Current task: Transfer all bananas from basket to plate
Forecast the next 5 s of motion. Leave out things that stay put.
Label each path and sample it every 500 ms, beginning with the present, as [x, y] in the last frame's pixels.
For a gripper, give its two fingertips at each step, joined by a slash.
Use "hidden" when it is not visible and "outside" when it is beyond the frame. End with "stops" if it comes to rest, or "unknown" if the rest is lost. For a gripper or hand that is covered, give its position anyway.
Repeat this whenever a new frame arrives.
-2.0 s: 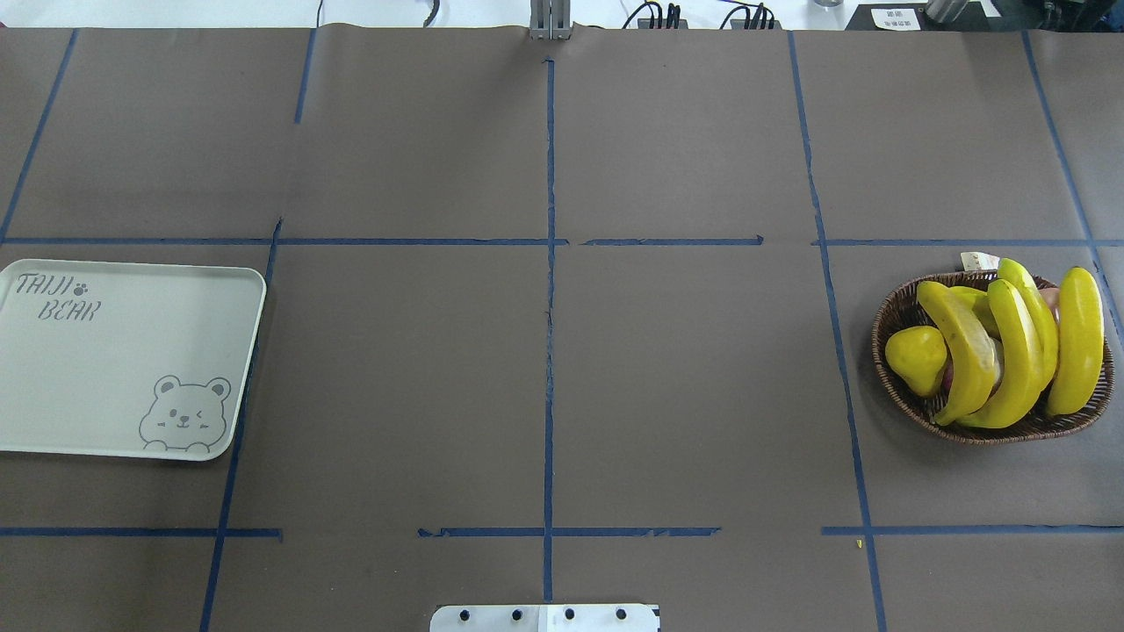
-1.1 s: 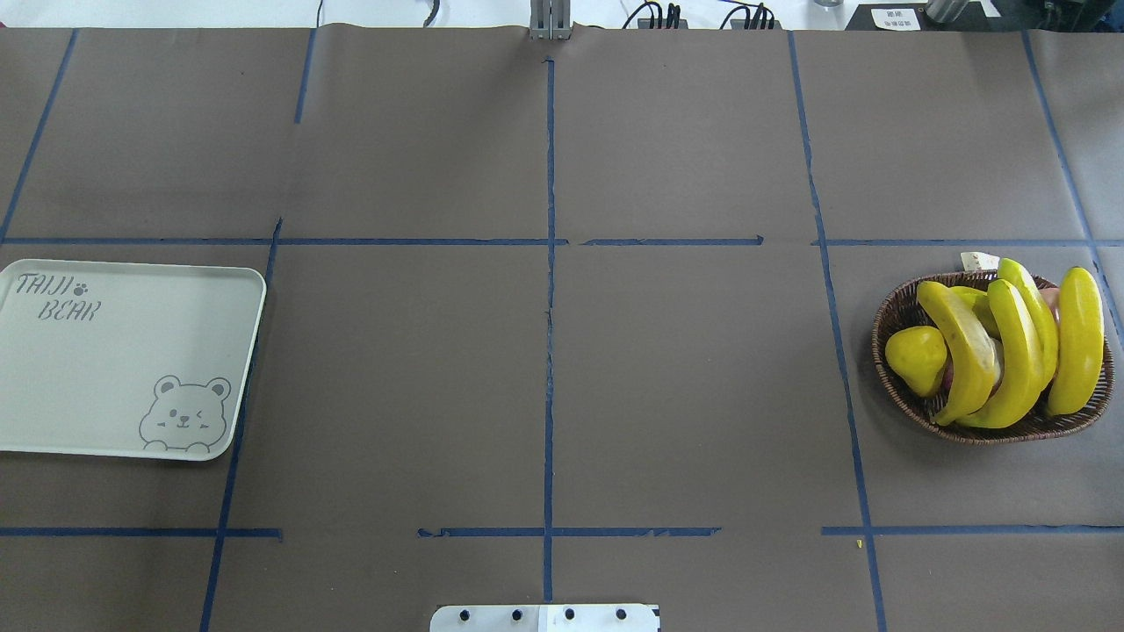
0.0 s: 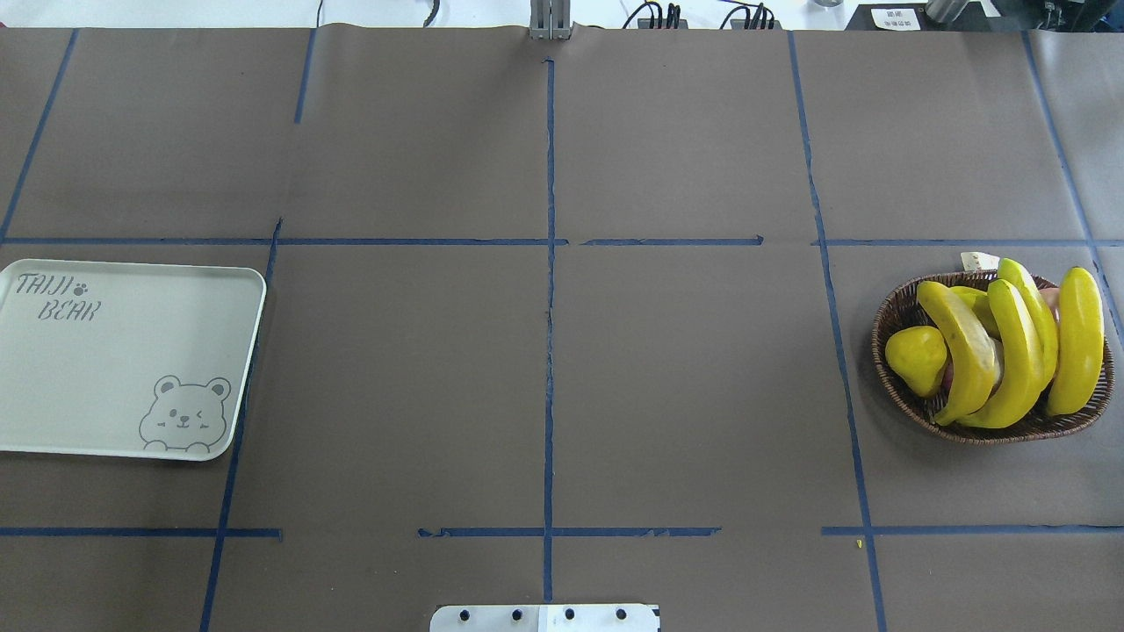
smooth yellow banana: [1078, 341] [1078, 341] [1078, 341] [1078, 341] [1078, 341] [1078, 341] [1078, 341] [1078, 341] [1090, 340] [1107, 338] [1121, 331]
robot's right gripper: outside outside outside outside [1104, 310]/outside [1085, 344]/outside [1068, 354]/outside [1062, 361]/[1120, 361] [1065, 363]/[1105, 363] [1083, 355]/[1108, 355] outside

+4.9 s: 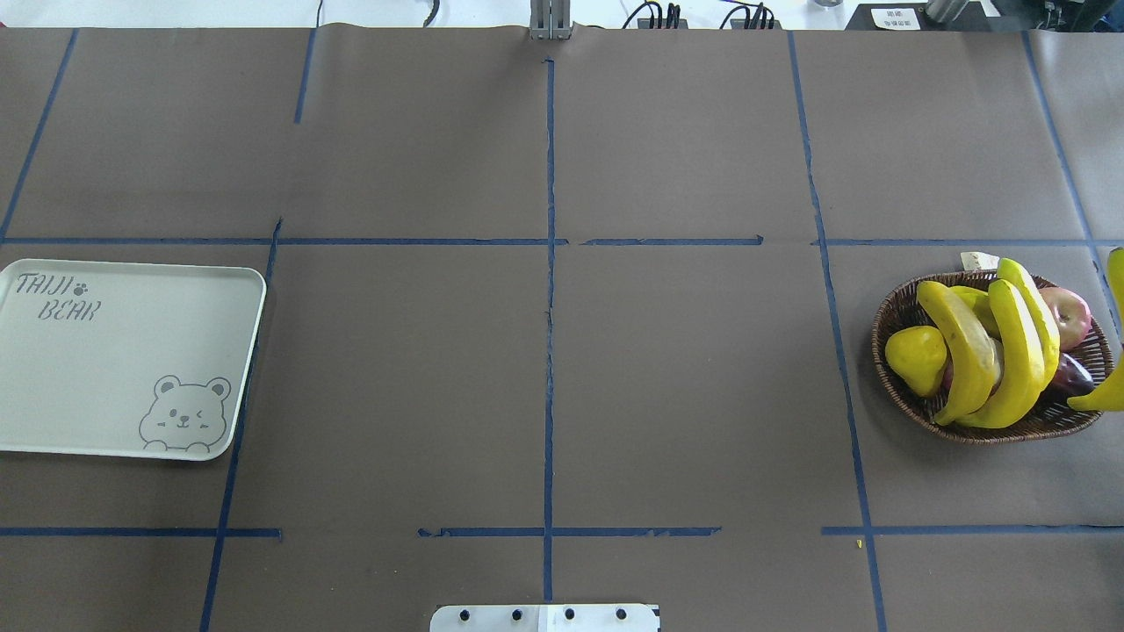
smooth yellow banana: [1121, 337] [1122, 306] [1045, 197] [851, 197] [732, 224] [620, 253] [570, 289] [539, 304] [519, 311] stops
robot's left gripper: outside outside outside outside [38, 187]/[93, 171] [203, 193]/[248, 158] [355, 223]/[402, 177] [434, 247]/[484, 201] [497, 283]/[550, 241] [513, 293]/[565, 254] [525, 288]/[557, 264]
robot's right gripper: [1121, 352]/outside outside [1027, 216]/[1056, 221] [824, 211]/[854, 214] [683, 237]/[712, 244] [599, 267]/[626, 276] [549, 306]/[577, 315] [520, 323]/[549, 331] [495, 323]/[525, 331] stops

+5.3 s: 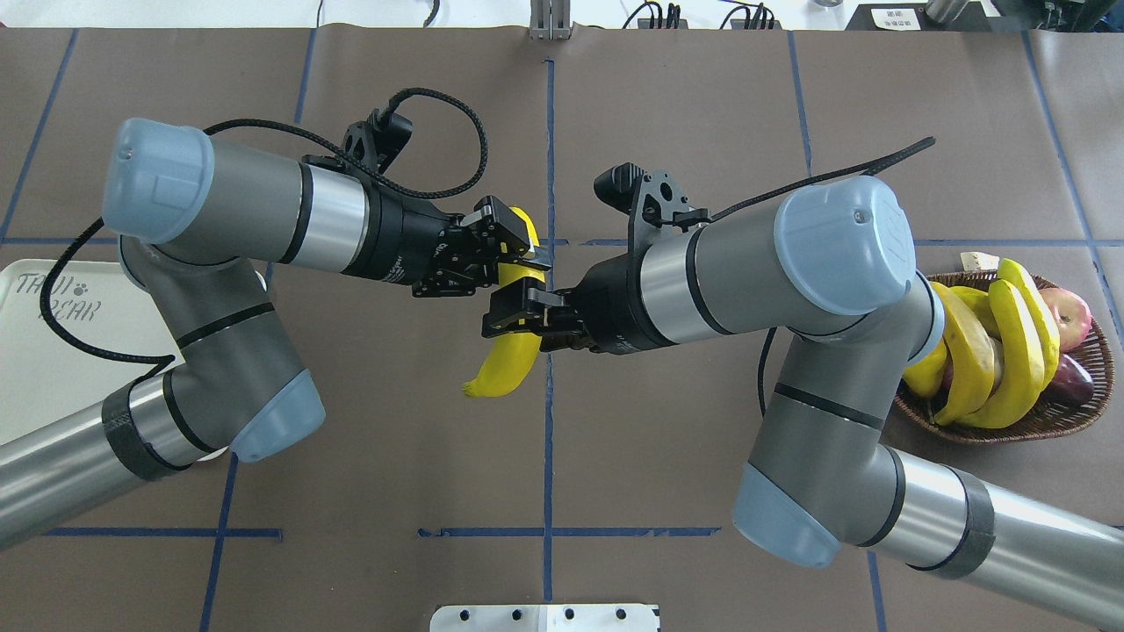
smooth yellow banana: [515, 307] [495, 300] [404, 280] [259, 304] [114, 327] [40, 339] [33, 339] stops
robot's left gripper: [526, 278]/[548, 262] [516, 269]/[538, 253] [408, 246]/[429, 232] [187, 265]/[209, 255] [72, 304]/[96, 294] [40, 319]/[65, 310] [26, 321]/[52, 313] [1, 309]/[59, 291] [14, 261]/[79, 242] [36, 243]/[99, 220] [71, 247]/[132, 221]
robot's right gripper: [489, 329]/[532, 339] [479, 320]/[551, 338] [514, 306]/[585, 326] [571, 281]/[636, 305] [605, 257]/[667, 284] [611, 256]/[673, 283] [611, 255]/[673, 282] [633, 247]/[694, 274] [740, 249]/[799, 274] [877, 302]/[938, 311] [925, 336]/[989, 341]

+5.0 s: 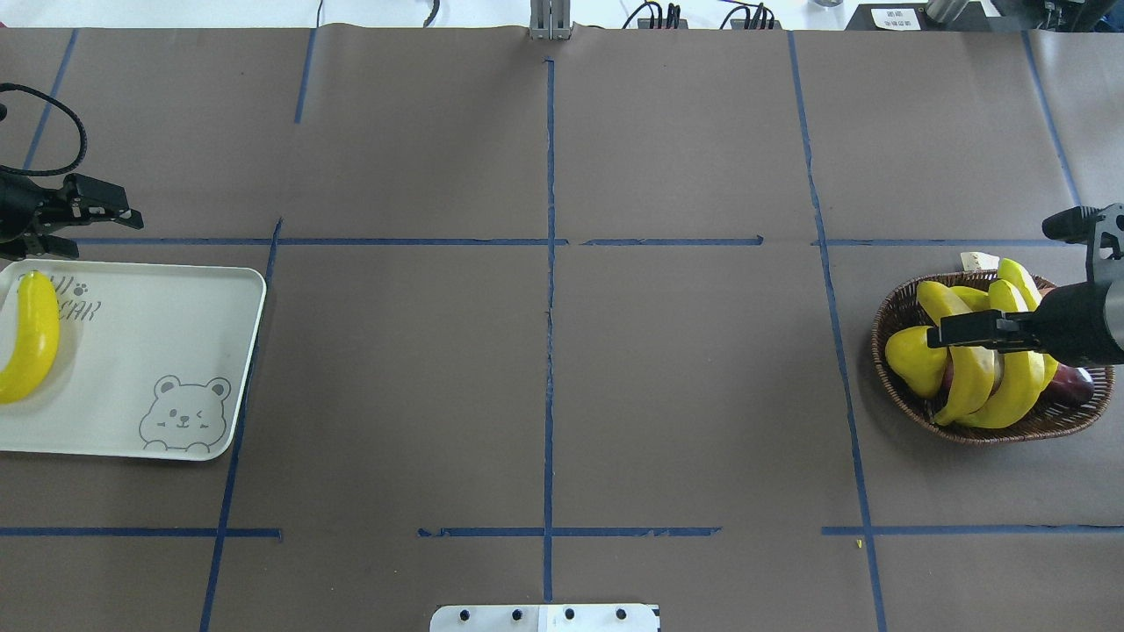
darker yellow banana: [964, 349] [964, 349] [963, 349] [961, 349] [953, 341] [937, 314] [835, 265] [682, 289] [582, 333] [544, 356] [535, 365]
robot's left gripper: [75, 248]/[135, 222] [90, 250]/[150, 223] [95, 247]/[154, 220] [95, 247]/[155, 219] [95, 247]/[155, 219] [98, 247]/[158, 220] [180, 243]/[236, 211] [296, 254]/[342, 207] [393, 266]/[439, 212] [462, 303]/[512, 250] [506, 342]/[559, 293]
robot's right gripper: [926, 337]/[990, 342] [935, 348]/[1000, 354] [937, 353]/[1002, 360] [928, 357]/[986, 362] [933, 358]/[960, 360] [936, 328]/[962, 332] [813, 273]/[837, 280] [662, 296]/[688, 306] [545, 365]/[573, 373] [520, 383]/[549, 390] [510, 388]/[539, 395]

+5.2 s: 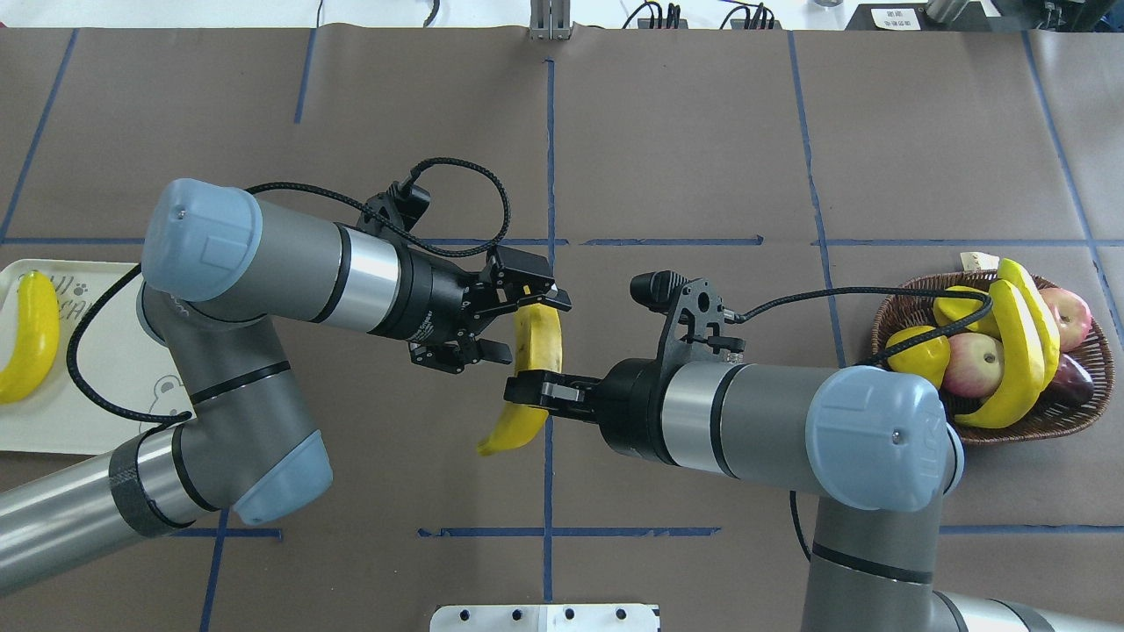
darker yellow banana: [532, 369] [520, 363] [508, 358] [444, 328] [273, 314] [144, 331] [103, 336] [92, 341] stops
robot's left gripper: [512, 351]/[565, 303] [533, 349]/[560, 326] [532, 340]/[551, 324] [463, 302]/[481, 287] [289, 290]/[308, 281] [156, 312]/[178, 306] [113, 317]/[135, 310] [97, 323]/[119, 316] [90, 328]/[114, 321] [44, 315]/[107, 300] [51, 281]/[117, 266]
robot's right gripper: [508, 388]/[538, 395] [509, 387]/[538, 394] [501, 382]/[560, 396] [506, 374]/[575, 391] [532, 361]/[599, 379] [547, 349]/[613, 368] [550, 346]/[616, 365] [549, 346]/[615, 365] [549, 347]/[615, 366] [565, 333]/[631, 354] [649, 303]/[712, 322]

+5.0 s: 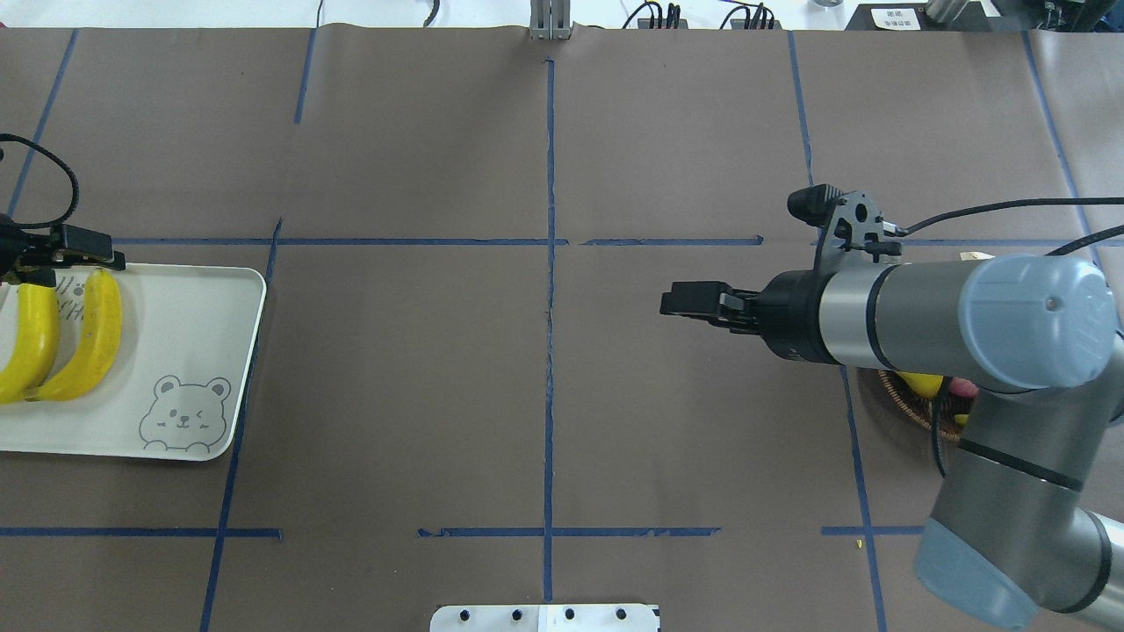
curved yellow banana: [1013, 358] [1013, 358] [1013, 358] [1013, 358] [1013, 358] [1013, 358] [1014, 357] [1014, 355] [1006, 345] [945, 292] [913, 263]
robot's left gripper: [54, 279]/[119, 264] [104, 270]/[167, 256] [197, 286]/[257, 269] [232, 286]/[291, 266] [234, 285]/[293, 265] [232, 285]/[291, 265] [229, 285]/[289, 265] [228, 286]/[288, 266] [229, 286]/[288, 266] [230, 286]/[290, 266] [254, 281]/[312, 255]
robot's right gripper: [660, 304]/[723, 322] [780, 324]/[839, 334] [900, 328]/[956, 341] [981, 351]/[1042, 363] [1006, 369]/[1069, 382] [1000, 367]/[1061, 380] [990, 365]/[1043, 376] [994, 367]/[1024, 373] [1007, 358]/[1030, 365] [1005, 312]/[1025, 321] [784, 252]/[806, 259]

